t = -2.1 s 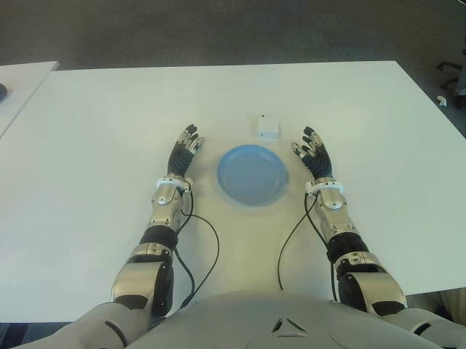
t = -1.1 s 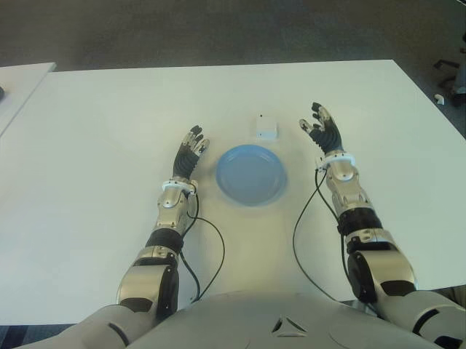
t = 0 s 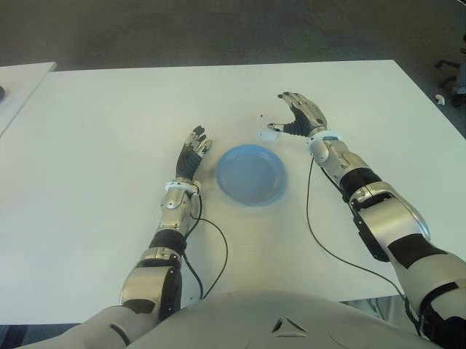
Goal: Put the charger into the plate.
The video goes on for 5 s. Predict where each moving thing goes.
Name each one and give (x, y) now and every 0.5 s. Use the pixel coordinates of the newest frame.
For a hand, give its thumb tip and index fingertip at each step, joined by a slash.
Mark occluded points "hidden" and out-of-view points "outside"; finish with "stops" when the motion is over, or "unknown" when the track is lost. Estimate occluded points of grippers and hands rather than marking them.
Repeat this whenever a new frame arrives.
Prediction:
white charger: (268, 127) (268, 127) (268, 128) (268, 129) (267, 129) (272, 129) (294, 139) (301, 139) stops
right robot hand: (268, 126)/(278, 96) (260, 139)/(267, 111) (256, 145)/(262, 118) (253, 147)/(260, 121) (253, 145)/(260, 119) (256, 141)/(264, 115) (281, 140)/(288, 111) (290, 146)/(293, 116) (297, 156)/(297, 124) (303, 169)/(301, 136) (304, 181)/(302, 143)

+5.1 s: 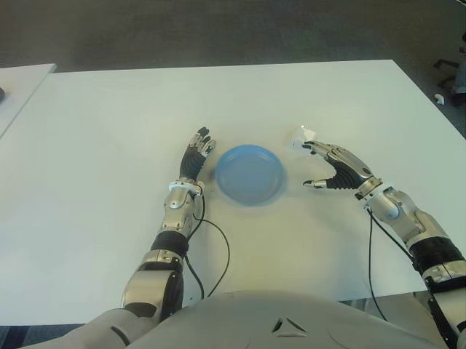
right robot hand: (304, 184)/(302, 145) (308, 172)/(310, 131) (309, 156)/(315, 113) (298, 150)/(307, 115) (288, 144)/(299, 117) (284, 145)/(295, 122) (280, 148)/(293, 129) (282, 148)/(294, 129) (284, 151)/(296, 130) (286, 154)/(297, 131) (287, 155)/(298, 132)

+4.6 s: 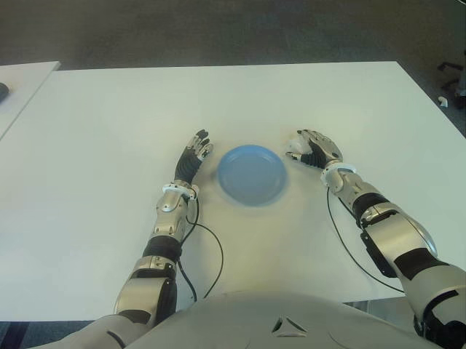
white charger: (300, 146) (301, 147) (302, 147) (304, 149) (306, 151) (307, 152) (307, 150) (302, 139) (292, 119) (278, 120) (261, 132)
right robot hand: (286, 154)/(297, 132) (287, 156)/(298, 132) (289, 157)/(299, 133) (290, 160)/(301, 135) (289, 163)/(304, 138) (289, 165)/(305, 140) (289, 164)/(304, 139) (285, 154)/(298, 125) (273, 140)/(285, 104) (261, 141)/(271, 105) (246, 152)/(255, 118)

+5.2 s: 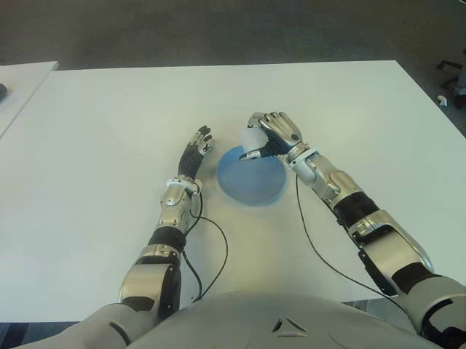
white charger: (254, 140) (255, 145) (249, 153) (243, 161) (239, 167) stops
right robot hand: (240, 159)/(248, 126) (243, 164)/(245, 130) (249, 158)/(248, 122) (254, 152)/(251, 114) (264, 137)/(262, 99) (273, 139)/(278, 107) (283, 141)/(293, 116) (290, 142)/(306, 123) (288, 144)/(302, 125) (285, 146)/(298, 127) (284, 147)/(296, 127)

